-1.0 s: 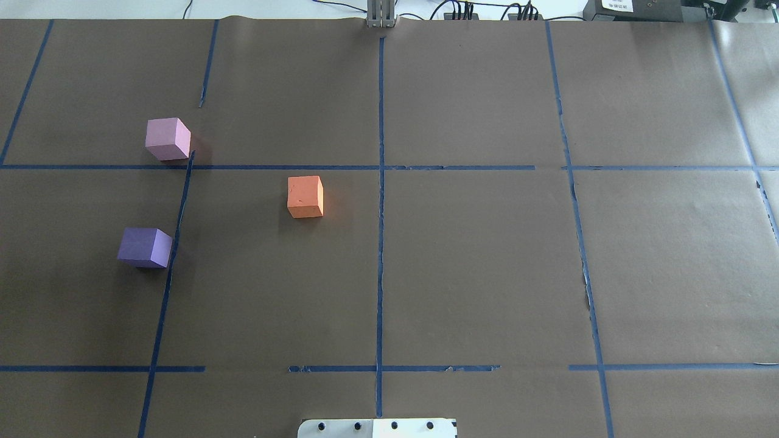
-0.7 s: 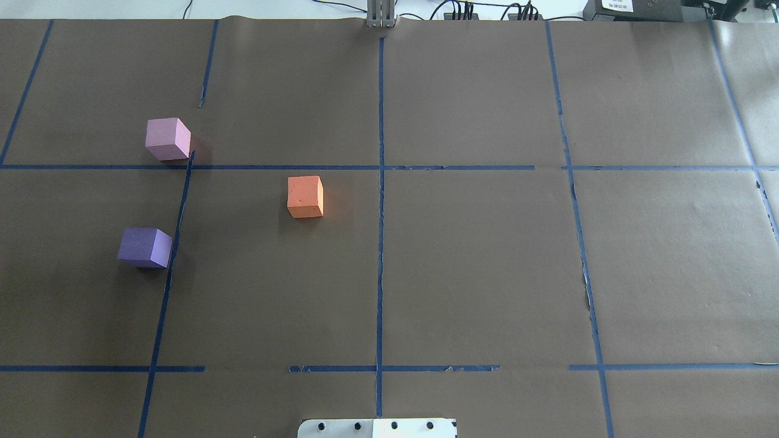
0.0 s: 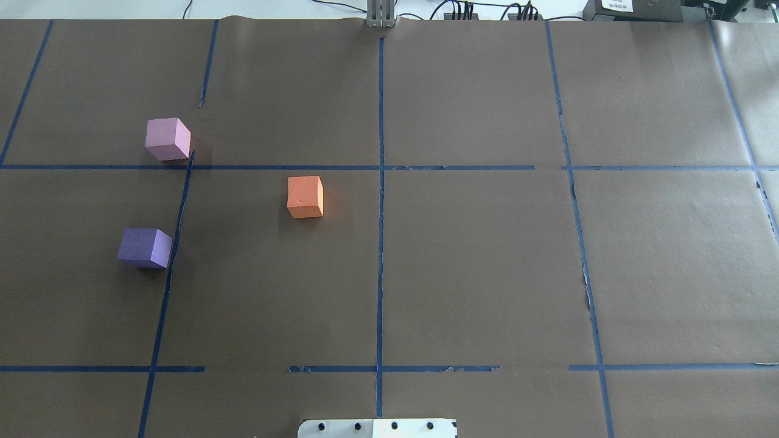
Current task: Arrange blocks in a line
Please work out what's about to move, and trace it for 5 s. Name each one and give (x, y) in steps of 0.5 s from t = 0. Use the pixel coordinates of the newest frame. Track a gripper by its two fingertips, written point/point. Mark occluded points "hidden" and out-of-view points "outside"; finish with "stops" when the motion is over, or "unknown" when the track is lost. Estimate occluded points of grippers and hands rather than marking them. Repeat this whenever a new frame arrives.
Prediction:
orange block: (306, 196) (306, 196) (306, 196) (306, 196) (306, 196) (305, 196) (303, 197) (278, 187) (176, 167) (161, 176) (159, 184)
robot's left gripper: outside (132, 122)/(175, 124) (249, 164)/(294, 158) (277, 188)/(321, 183) (286, 209)/(329, 205) (282, 205)/(326, 202) (285, 206)/(322, 203) (268, 194)/(293, 193) (168, 172)/(193, 175) (149, 181)/(174, 184) (141, 185)/(175, 189)

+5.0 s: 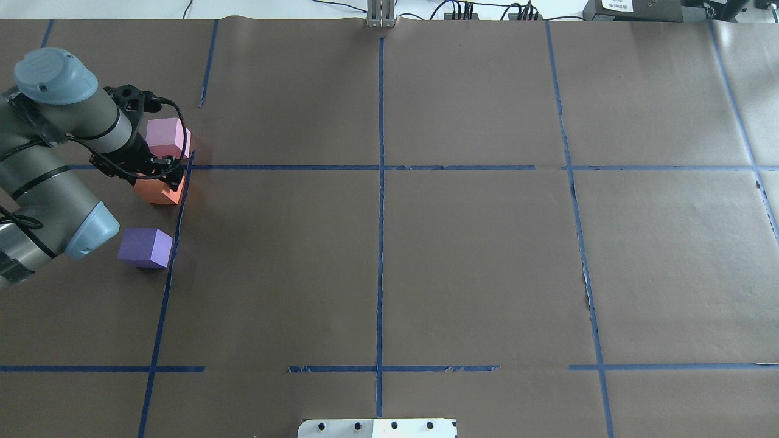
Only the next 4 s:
robot's left gripper: (141, 185)/(175, 189) (116, 160)/(161, 164) outside/(25, 114) outside outside outside stops

